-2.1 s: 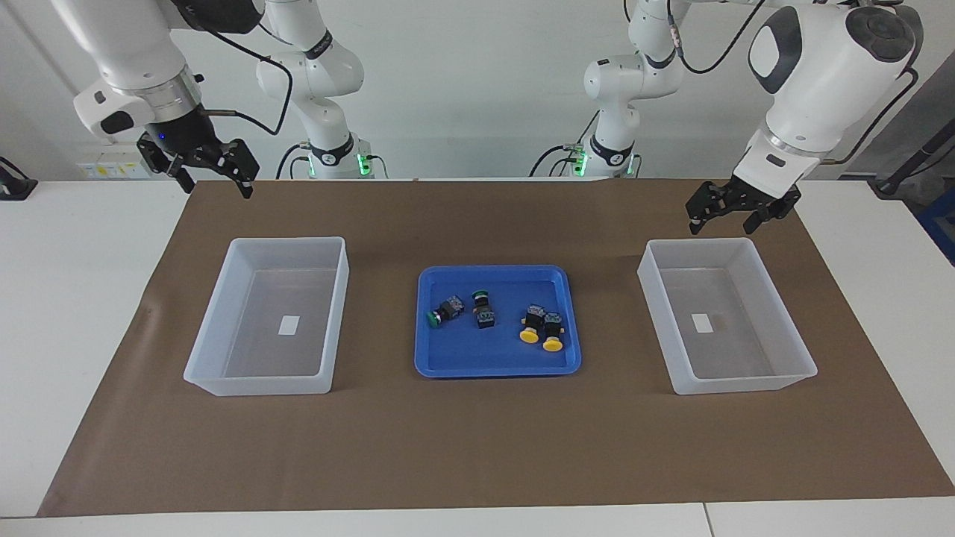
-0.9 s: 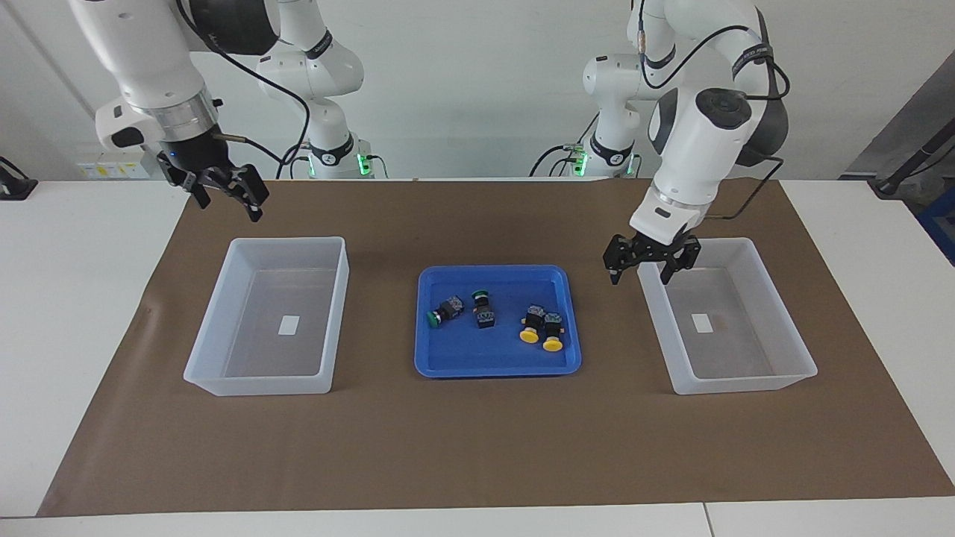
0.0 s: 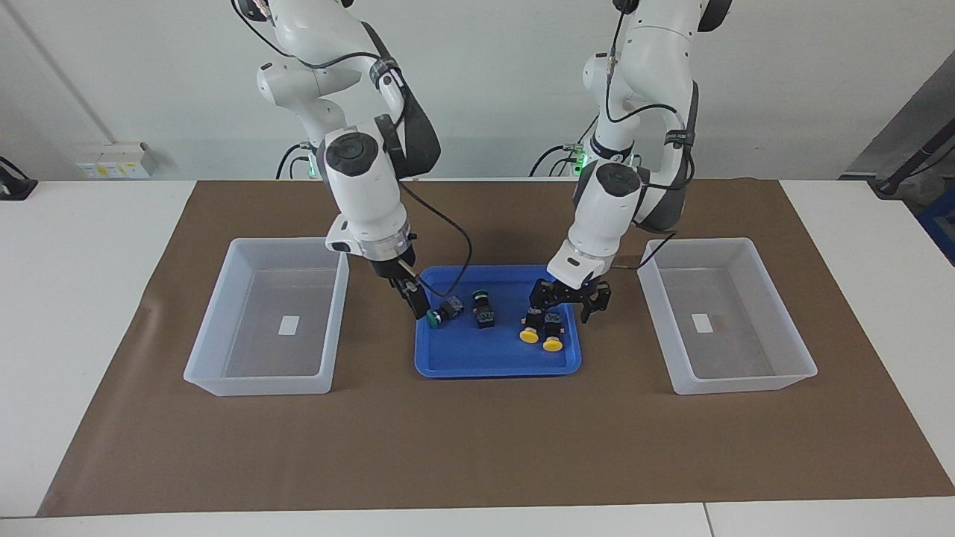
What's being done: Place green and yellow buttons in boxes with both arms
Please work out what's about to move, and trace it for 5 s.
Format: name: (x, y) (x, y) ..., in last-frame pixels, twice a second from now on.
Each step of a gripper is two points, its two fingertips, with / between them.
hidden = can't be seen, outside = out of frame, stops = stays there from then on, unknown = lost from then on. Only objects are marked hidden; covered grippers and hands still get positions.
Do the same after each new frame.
green push button: (445, 312) (445, 312) (445, 313) (445, 311) (420, 303) (331, 297) (258, 312) (276, 340) stops
robot's left gripper: (542, 322)/(582, 322) (524, 325)/(563, 327) (514, 326)/(552, 327) (513, 328)/(549, 328) (521, 329)/(559, 327) (544, 339)/(582, 335) (544, 339)/(581, 334) (546, 342)/(580, 338) (548, 344)/(579, 340) (549, 344)/(582, 339) (541, 340)/(569, 334)
robot's right gripper: (397, 286)/(419, 316) (439, 291)/(451, 322) (444, 296)/(454, 327) (450, 310)/(455, 324) (439, 292)/(446, 306) (326, 287)/(342, 294) (248, 314)/(268, 312) (265, 342)/(285, 336) (246, 337)/(291, 324) (289, 301)/(338, 295) (402, 302)/(447, 294)

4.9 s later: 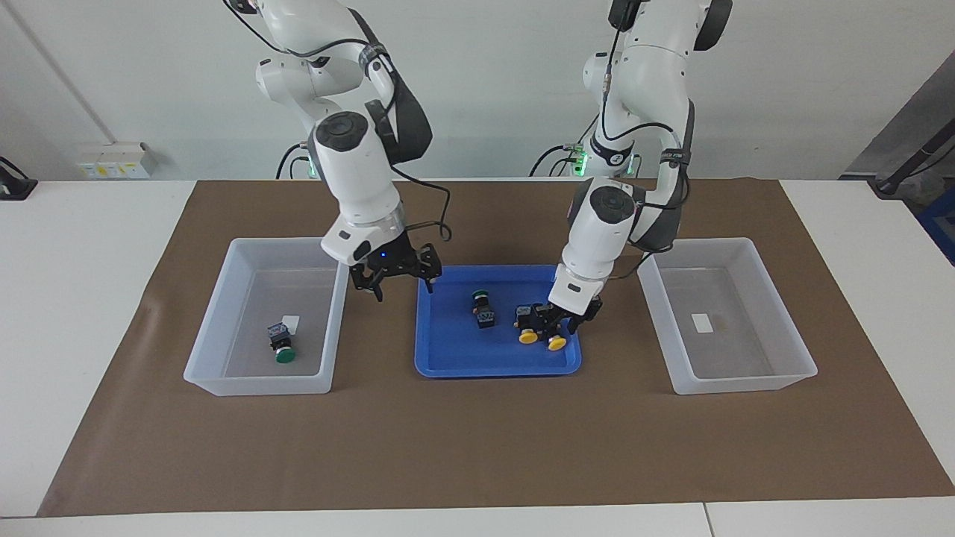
green push button: (483, 309) (483, 309) (482, 309) (453, 307) (351, 303) (279, 308) (294, 311) stops
yellow push button: (552, 331) (552, 331) (554, 332) (575, 332) (649, 328) (722, 325) (710, 338) (705, 357) stops
robot's left gripper: (541, 340)/(570, 334) (545, 341)/(563, 336) (547, 342)/(560, 339) (561, 343)/(573, 339) (653, 335)/(667, 330) (723, 330)/(738, 328) (705, 341)/(719, 340) (707, 336)/(734, 336) (633, 331)/(659, 328) (554, 329)/(577, 324) (516, 329)/(541, 326)
robot's right gripper: (380, 298)/(426, 291) (439, 315)/(480, 305) (465, 323)/(495, 314) (461, 320)/(479, 315) (329, 309)/(351, 304) (269, 317)/(289, 309) (288, 323)/(308, 311) (266, 326)/(312, 313) (237, 296)/(286, 294) (195, 222)/(246, 226) (175, 195)/(224, 202)

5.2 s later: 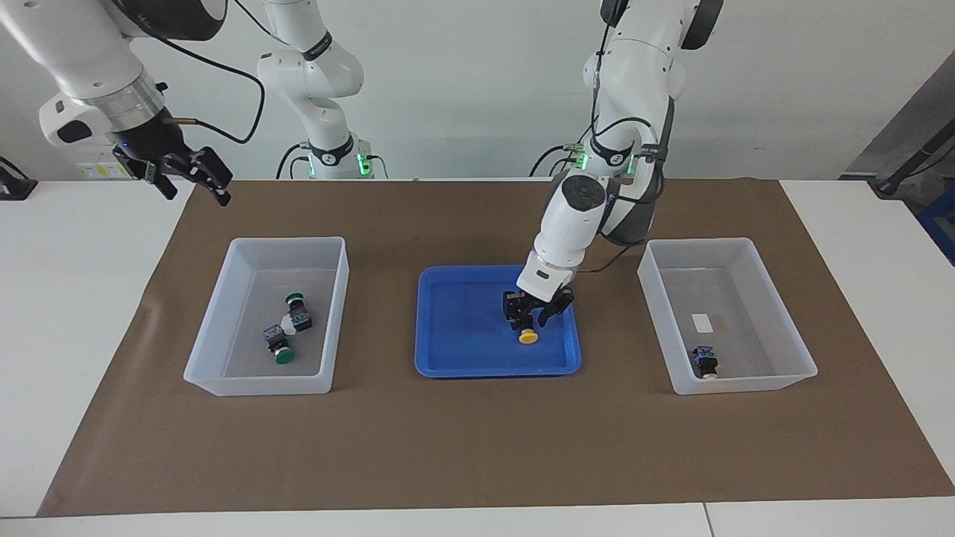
yellow push button: (525, 324) (524, 324) (534, 328) (599, 329) (696, 330) (746, 337) (740, 355) (736, 362) (730, 362) stops
robot's left gripper: (514, 329)/(540, 326) (514, 329)/(530, 327) (535, 334)/(551, 331) (639, 332)/(657, 327) (720, 327)/(738, 326) (739, 337)/(758, 336) (731, 356)/(748, 355) (726, 366)/(744, 365) (720, 365)/(753, 363) (723, 357)/(758, 357) (724, 316)/(761, 315)
robot's right gripper: (174, 196)/(224, 201) (176, 196)/(227, 201) (177, 196)/(228, 201) (180, 196)/(235, 200) (184, 196)/(239, 200) stops

